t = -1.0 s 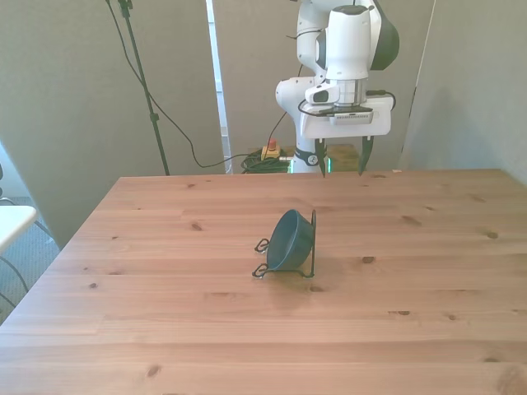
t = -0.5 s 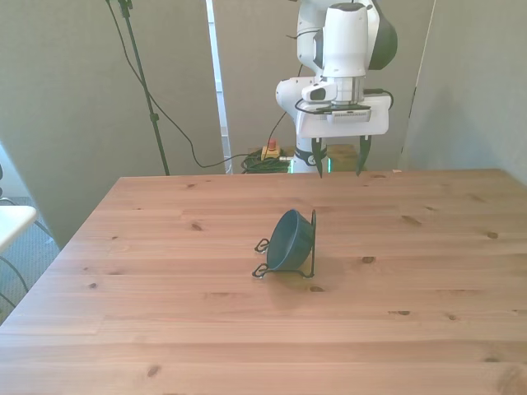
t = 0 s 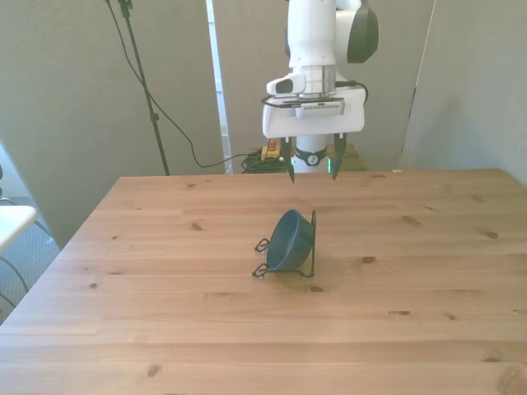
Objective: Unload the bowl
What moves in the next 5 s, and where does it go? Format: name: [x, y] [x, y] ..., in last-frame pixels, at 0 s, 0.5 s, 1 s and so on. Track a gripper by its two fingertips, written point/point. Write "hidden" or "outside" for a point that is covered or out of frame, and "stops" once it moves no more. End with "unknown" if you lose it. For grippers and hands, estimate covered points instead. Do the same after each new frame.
dark blue bowl: [289, 241] [289, 241] [289, 241] [289, 241] [289, 241] [287, 242] [286, 239] [297, 217] [309, 196] [312, 192] [304, 211]
gripper: [293, 179]/[330, 176] [271, 191]/[308, 183] [280, 215]/[311, 196] [275, 226]/[304, 205] [283, 227]/[306, 208] [294, 230]/[303, 221] [301, 223]/[302, 222] [309, 188]/[309, 188] [334, 175]/[334, 175] [335, 180]/[335, 180] [328, 208]/[328, 208]

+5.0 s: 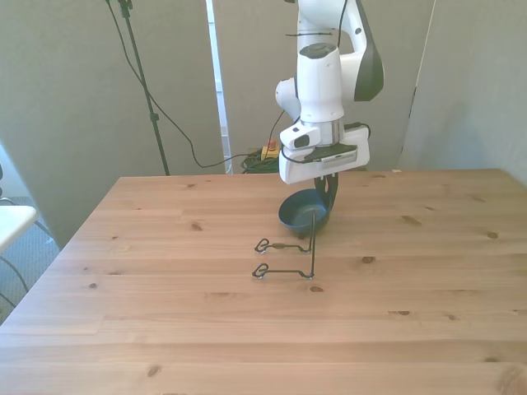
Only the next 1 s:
gripper: [328, 208]/[328, 208] [333, 210]/[335, 210] [326, 204]/[344, 203]

